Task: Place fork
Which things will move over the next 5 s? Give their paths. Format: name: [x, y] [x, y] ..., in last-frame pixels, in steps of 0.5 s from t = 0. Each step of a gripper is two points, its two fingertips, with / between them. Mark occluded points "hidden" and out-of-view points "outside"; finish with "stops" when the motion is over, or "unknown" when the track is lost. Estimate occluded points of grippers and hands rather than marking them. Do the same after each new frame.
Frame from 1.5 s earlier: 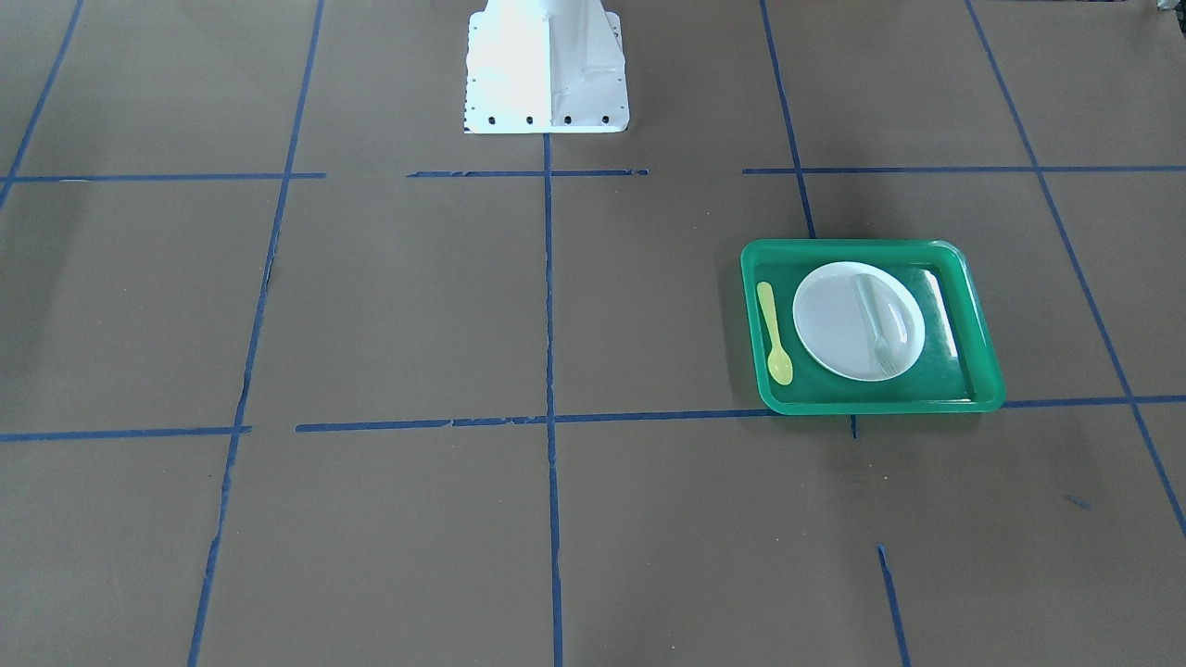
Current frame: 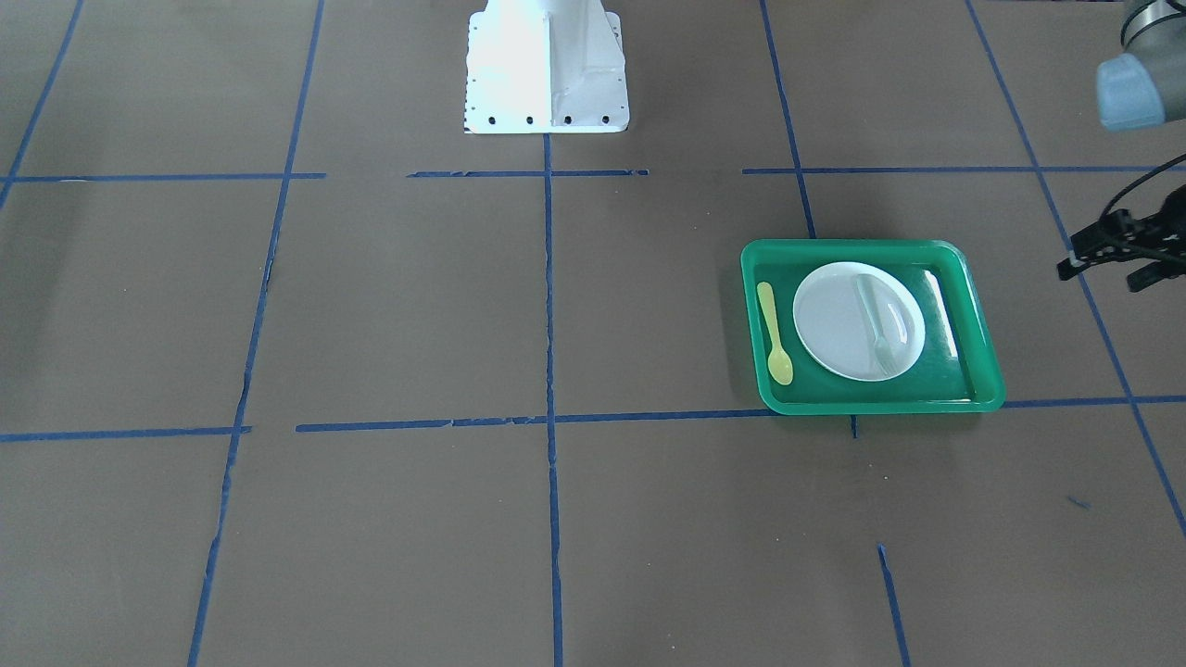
pale green plastic fork: [873, 321] [873, 321] [873, 321] [873, 321] [873, 320] [874, 320] [874, 319] [888, 319] [928, 321] [955, 323] [947, 330]
robot's left gripper: [1129, 285]/[1064, 274] [956, 327]/[898, 320] [912, 333]/[861, 329] [907, 331]/[861, 328] [899, 329]/[858, 326] [884, 328]/[868, 327] [881, 327]/[872, 326] [904, 302]/[895, 301] [959, 309]/[949, 308] [959, 328]/[950, 329] [950, 332]/[940, 332]

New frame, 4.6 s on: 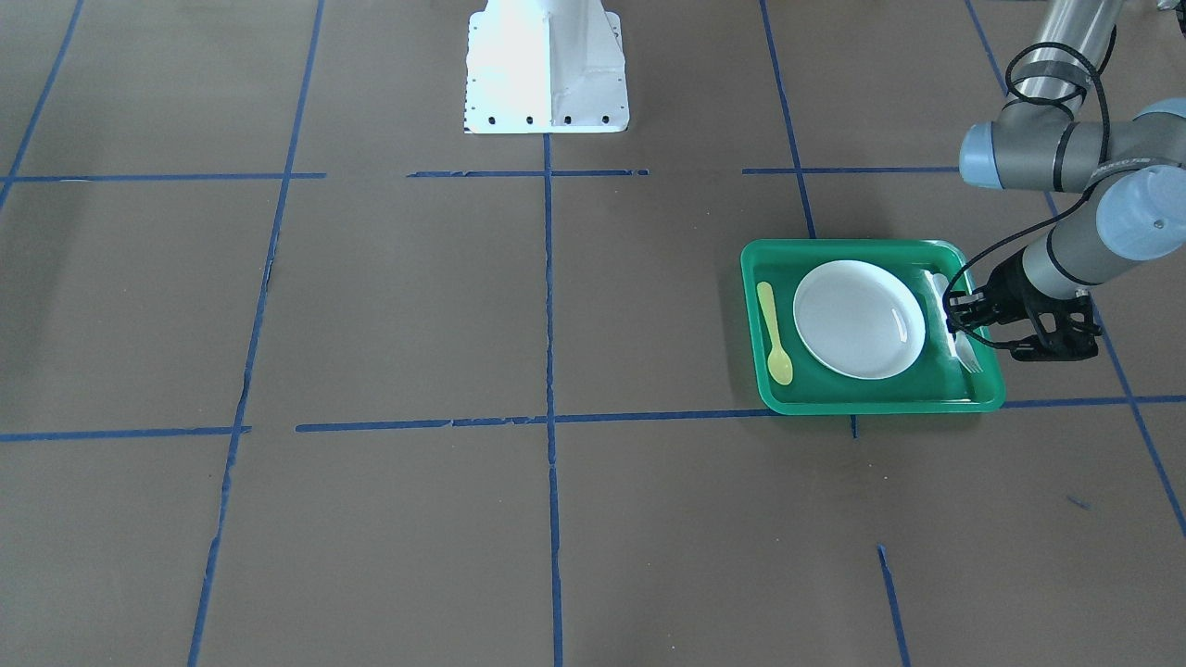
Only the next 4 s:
robot's left gripper: [956, 331]/[946, 332] [949, 332]/[938, 332] [988, 333]/[937, 333] [1098, 332]/[1040, 327] outside outside outside stops

